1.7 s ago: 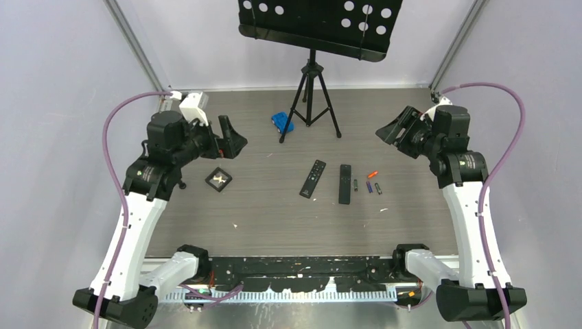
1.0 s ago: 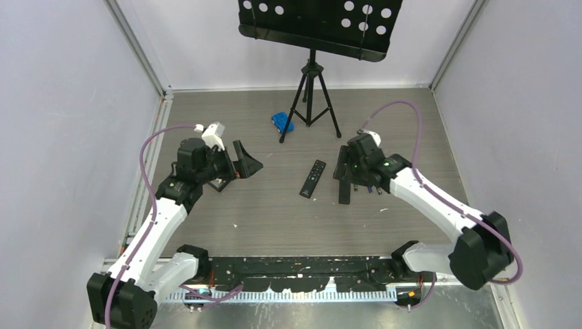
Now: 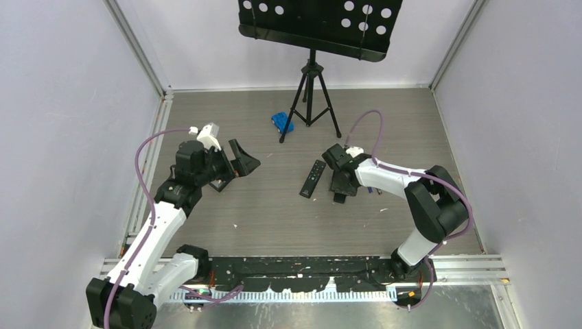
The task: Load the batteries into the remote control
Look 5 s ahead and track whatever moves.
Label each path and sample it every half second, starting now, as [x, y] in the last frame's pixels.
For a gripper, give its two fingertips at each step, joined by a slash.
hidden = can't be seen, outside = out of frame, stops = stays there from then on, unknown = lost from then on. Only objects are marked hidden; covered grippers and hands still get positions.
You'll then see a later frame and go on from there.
plain black remote control: [343, 184] [313, 178] [284, 172] [265, 167] [260, 166] [251, 168] [248, 170] [253, 156] [261, 152] [262, 149] [259, 139]
black battery cover: [340, 195] [314, 192] [288, 188] [270, 185] [266, 183] [258, 182] [256, 184] [260, 174] [269, 170] [271, 167] [271, 154]
robot's left gripper: [239, 166]/[259, 161] [248, 165]/[264, 161] [272, 157]/[278, 150] [272, 159]/[273, 155] [262, 156]/[267, 151] [249, 165]/[256, 159] [245, 167]/[260, 152] [256, 154]/[262, 147] [262, 150]/[262, 146] [264, 144]/[264, 143] [260, 132]/[260, 131]
robot's right gripper: [338, 191]/[347, 193] [315, 179]/[324, 182] [273, 186]/[277, 186] [264, 179]/[267, 180] [262, 176]/[278, 173] [252, 178]/[262, 175] [252, 178]/[253, 178] [254, 166]/[255, 166] [266, 161]/[267, 162] [267, 156]/[268, 159] [267, 138]/[269, 145]

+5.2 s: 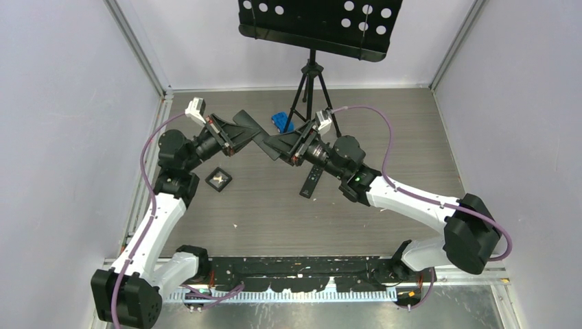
plain black remote control: [257, 135] [261, 137] [263, 138] [264, 138] [261, 137] [260, 143] [259, 148] [259, 155] [261, 160] [269, 163] [271, 164]
black battery cover: [270, 149] [273, 150] [276, 151] [277, 150] [277, 149] [277, 151] [278, 153] [303, 165] [336, 185] [334, 201] [334, 202]
robot's left gripper: [259, 130]/[259, 129] [261, 131]/[261, 129] [266, 134]/[266, 133] [265, 133]/[264, 131] [261, 132]/[261, 131] [261, 137]/[261, 135] [260, 144]/[260, 143] [253, 156]/[255, 155] [263, 156]/[264, 156] [273, 159]/[274, 159] [273, 158]/[274, 158]
robot's right gripper: [266, 139]/[267, 144] [267, 140]/[267, 142] [272, 144]/[273, 146] [273, 144]/[276, 150] [276, 153]/[280, 160] [278, 158]/[279, 160] [278, 159]/[278, 159] [295, 156]/[295, 157] [336, 190]/[337, 191] [335, 201]/[343, 210] [311, 175]/[323, 180]

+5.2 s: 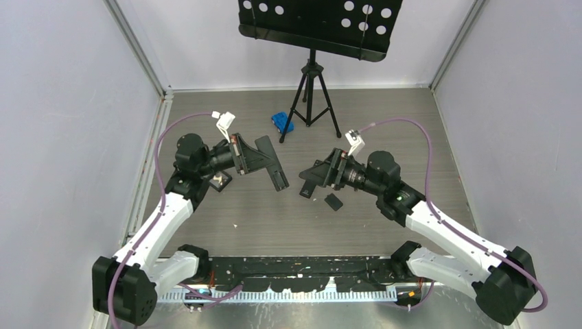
plain black remote control: [272, 164] [276, 167] [275, 168] [273, 169] [271, 169] [266, 171] stops
purple-blue battery: hidden hidden hidden hidden hidden [369, 186] [369, 186] [369, 186] [367, 188] [364, 193] [363, 196]
robot's right gripper: [300, 174]/[310, 175] [275, 191]/[278, 187] [271, 188]/[271, 187] [269, 191]/[269, 190] [271, 191]/[279, 184] [326, 166]/[339, 170] [366, 179]/[379, 184] [365, 182]/[375, 186] [364, 181]/[370, 183] [364, 185]/[366, 185] [361, 191]/[366, 192]

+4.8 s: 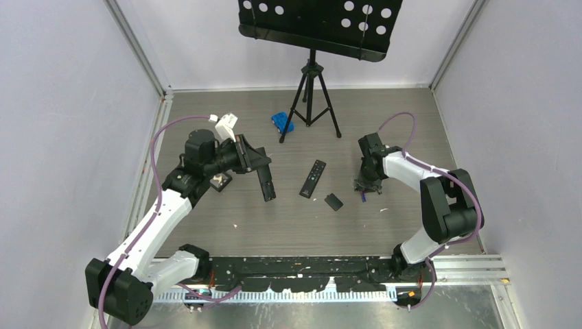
purple-blue battery: [363, 196] [364, 196] hidden hidden hidden hidden [378, 194] [377, 193] [373, 194] [347, 199] [332, 208]
robot's right gripper: [361, 189]/[365, 191] [360, 187]/[366, 189] [353, 195]/[362, 200] [355, 194]/[364, 199] [363, 192]/[374, 199] [367, 190]/[381, 199] [370, 189]/[384, 199] [370, 186]/[384, 196] [369, 190]/[379, 196] [340, 192]/[351, 193] [324, 210]/[334, 205]

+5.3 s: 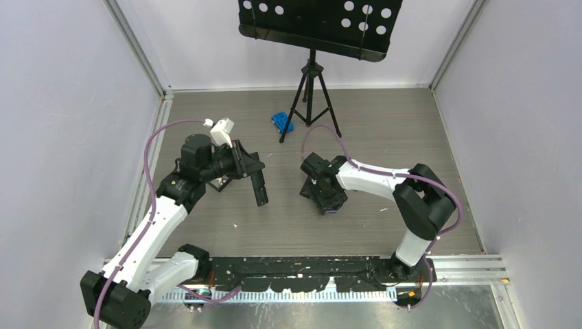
plain black remote control: [257, 179] [257, 179] [254, 179] [254, 180] [254, 181] [257, 180] [262, 176] [267, 172] [271, 167] [276, 163] [280, 159]
robot's left gripper: [261, 164]/[263, 164] [260, 164]/[262, 164] [256, 163]/[258, 163] [256, 164]/[258, 165] [256, 165]/[258, 165] [261, 166]/[263, 166] [270, 163]/[272, 163] [279, 149]/[280, 148] [283, 144]/[284, 144] stops
robot's right gripper: [323, 213]/[336, 206] [320, 205]/[337, 202] [323, 208]/[333, 213] [325, 207]/[333, 213] [334, 209]/[337, 211] [339, 209]/[342, 211] [339, 188]/[339, 188] [305, 158]/[305, 157] [284, 165]/[284, 164] stops

